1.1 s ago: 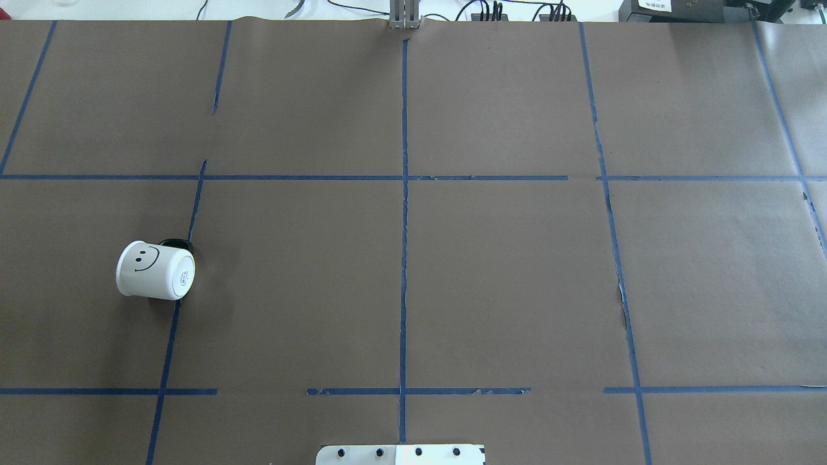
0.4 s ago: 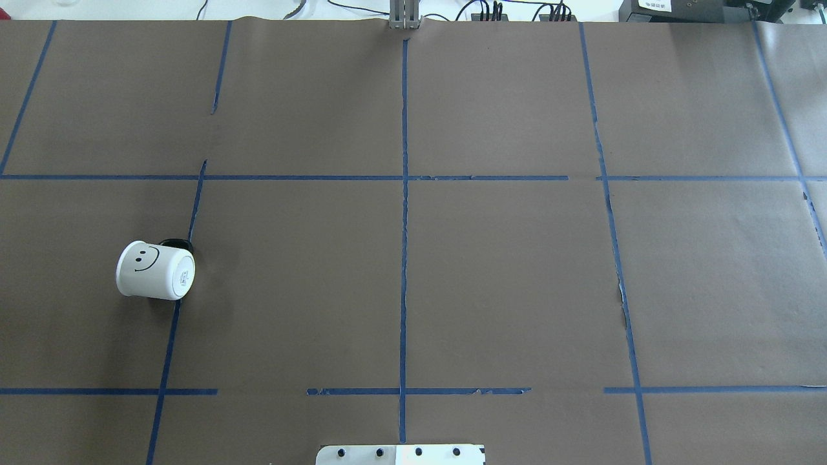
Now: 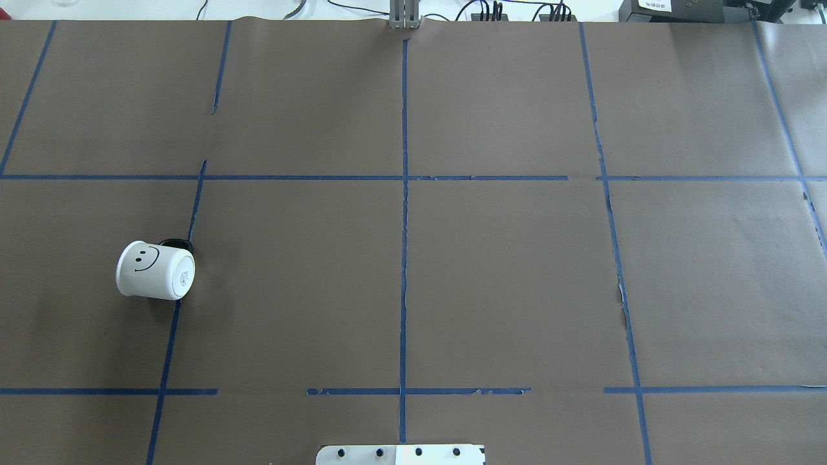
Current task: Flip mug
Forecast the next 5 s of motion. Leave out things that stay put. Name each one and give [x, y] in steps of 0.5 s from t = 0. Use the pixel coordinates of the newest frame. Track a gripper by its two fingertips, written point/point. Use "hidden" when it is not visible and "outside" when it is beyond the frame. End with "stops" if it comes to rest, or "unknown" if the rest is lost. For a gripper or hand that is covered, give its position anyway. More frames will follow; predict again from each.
white smiley mug: [155, 270] [155, 270] [155, 270] [155, 270] [155, 270] [155, 270] [155, 270] [160, 271] [191, 263] [235, 244] [283, 222]
robot's left gripper: outside outside outside [32, 235]/[73, 233] [90, 244]/[120, 236] [116, 249]/[138, 245] [135, 253]/[148, 250] [159, 267]/[162, 261] [198, 259]/[199, 255] [239, 234]/[238, 233] [295, 205]/[296, 203]

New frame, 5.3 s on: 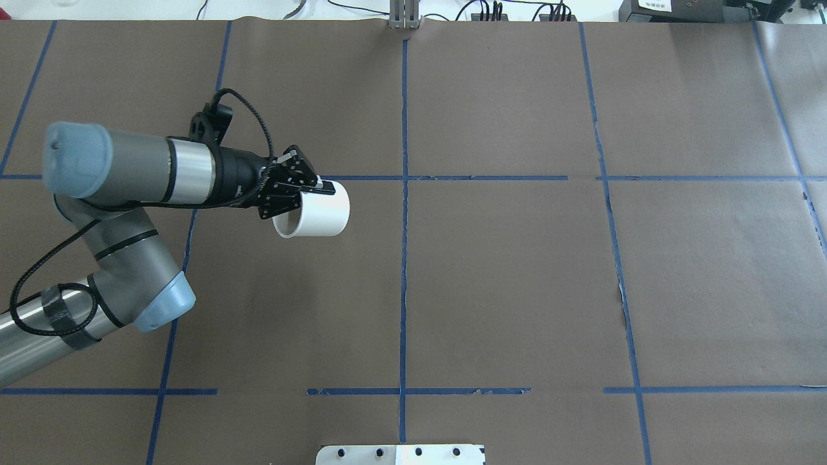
white smiley mug: [311, 209] [356, 221] [392, 240] [401, 256] stops
robot's left gripper: [333, 191]/[334, 189] [391, 190]/[392, 189] [415, 230]/[417, 229] [418, 250]/[425, 246] [399, 241]/[440, 224] [255, 192]/[313, 183] [38, 147]/[98, 159] outside outside stops

